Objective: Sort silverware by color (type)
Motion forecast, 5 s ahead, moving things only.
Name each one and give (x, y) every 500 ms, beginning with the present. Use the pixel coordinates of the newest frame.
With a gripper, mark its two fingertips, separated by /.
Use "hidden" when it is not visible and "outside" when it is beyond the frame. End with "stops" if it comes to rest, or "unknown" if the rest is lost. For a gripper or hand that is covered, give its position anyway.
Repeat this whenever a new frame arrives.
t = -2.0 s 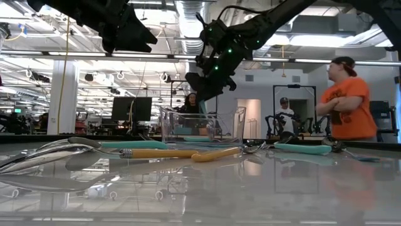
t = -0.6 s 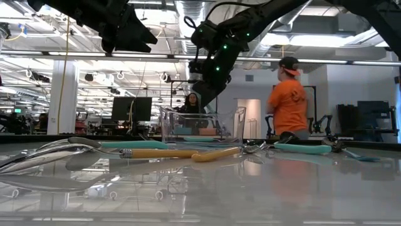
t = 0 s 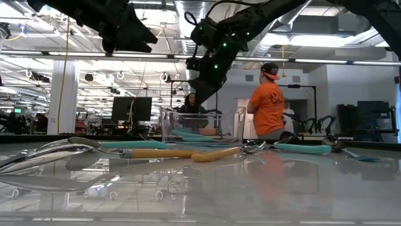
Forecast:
robot's left gripper: (151, 49)/(157, 42) (139, 71)/(140, 63) (122, 87)/(117, 85) (124, 85)/(120, 85) (127, 83)/(123, 82) (127, 93)/(125, 93) (103, 108)/(109, 102) (130, 89)/(129, 89) (146, 108)/(143, 112) (140, 119)/(138, 123) (132, 132)/(129, 139)
robot's right gripper: (195, 105)/(200, 101) (211, 48)/(214, 47) (264, 7)/(266, 14) outside/(300, 9) (290, 45)/(298, 49) (259, 55)/(265, 57) (261, 54)/(266, 57) (260, 54)/(265, 57) stops

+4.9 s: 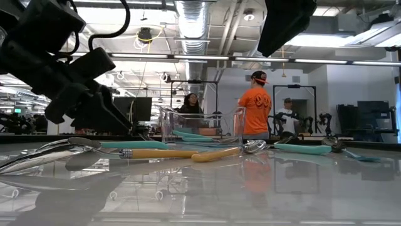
teal-handled spoon: (105, 145) (105, 145) (110, 131) (115, 118) (120, 92) (124, 31) (117, 18) (109, 6) (110, 3) (113, 2) (117, 2)
robot's left gripper: (134, 126)/(131, 132) (136, 145)/(133, 153) (131, 156)/(130, 157) (135, 150)/(135, 150) (149, 92)/(149, 91) (146, 7)/(146, 4) outside outside outside outside outside
robot's right gripper: (258, 53)/(263, 57) (258, 53)/(263, 57) (258, 53)/(263, 57) (257, 52)/(263, 56) (250, 46)/(255, 52) outside/(208, 3) outside outside outside outside outside

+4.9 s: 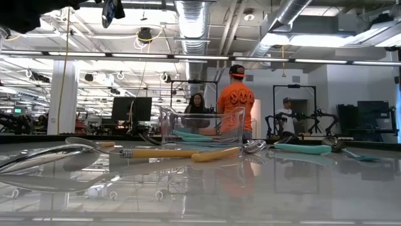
teal-handled spoon: (115, 2) (123, 2) (131, 2) (135, 3) (141, 8) (150, 22) (166, 43) (187, 59) (199, 78) (198, 100) (204, 113)
robot's left gripper: outside outside outside outside outside (168, 24)/(172, 14) (163, 24)/(166, 13) (148, 19)/(149, 8) (145, 18)/(146, 7) (145, 22)/(146, 12) (145, 23)/(146, 12)
robot's right gripper: outside outside outside outside outside outside (171, 9)/(173, 13) (188, 34)/(192, 36) (198, 57)/(202, 58) (189, 85)/(193, 83) (189, 97)/(192, 95)

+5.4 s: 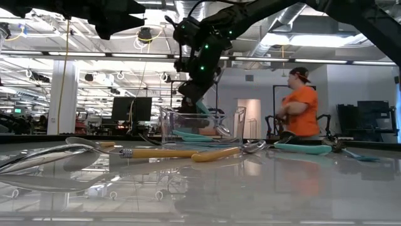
teal-handled spoon: (210, 116) (207, 120) (204, 129) (200, 138) stops
robot's left gripper: (144, 23)/(146, 12) (144, 24)/(146, 13) (144, 26)/(145, 15) (144, 27)/(145, 16) (145, 26)/(145, 14) (144, 26)/(144, 14) (145, 26)/(143, 13) (145, 25)/(143, 10) (139, 42)/(137, 29) (135, 60)/(132, 50) (137, 83)/(133, 77)
robot's right gripper: (194, 102)/(197, 99) (191, 107)/(194, 105) (188, 108)/(195, 104) (180, 78)/(187, 76) outside/(237, 3) outside/(318, 2) (279, 1)/(278, 12) (252, 17)/(255, 22) (268, 19)/(270, 26) (267, 29)/(269, 35) (267, 29)/(269, 35)

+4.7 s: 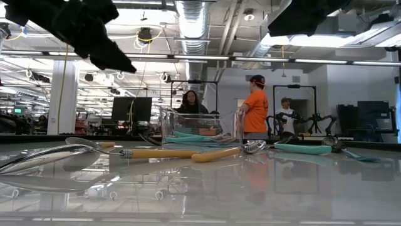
robot's left gripper: (136, 70)/(132, 63) (132, 85)/(122, 78) (129, 88)/(127, 85) (133, 84)/(133, 79) (144, 71)/(145, 68) (143, 67)/(139, 61) (118, 78)/(98, 77) (109, 99)/(114, 91) (95, 128)/(107, 124) (98, 143)/(113, 141) (101, 147)/(106, 147)

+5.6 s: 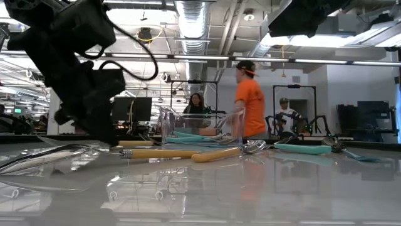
yellow-handled spoon: (96, 143) (128, 103) (152, 28) (150, 12) (151, 13) (156, 22) (160, 28) (167, 35) (208, 34) (258, 26) hidden
robot's left gripper: (118, 142)/(119, 142) (152, 103)/(153, 102) (168, 16)/(168, 14) (168, 1)/outside (168, 1)/outside (168, 2)/(168, 0) (168, 1)/(168, 1) (165, 19)/(167, 13) (163, 30)/(166, 19) stops
robot's right gripper: (268, 29)/(269, 36) (267, 27)/(269, 35) (225, 9)/(227, 21) outside/(180, 9) outside/(163, 0) outside outside outside (190, 15)/(190, 17) outside outside

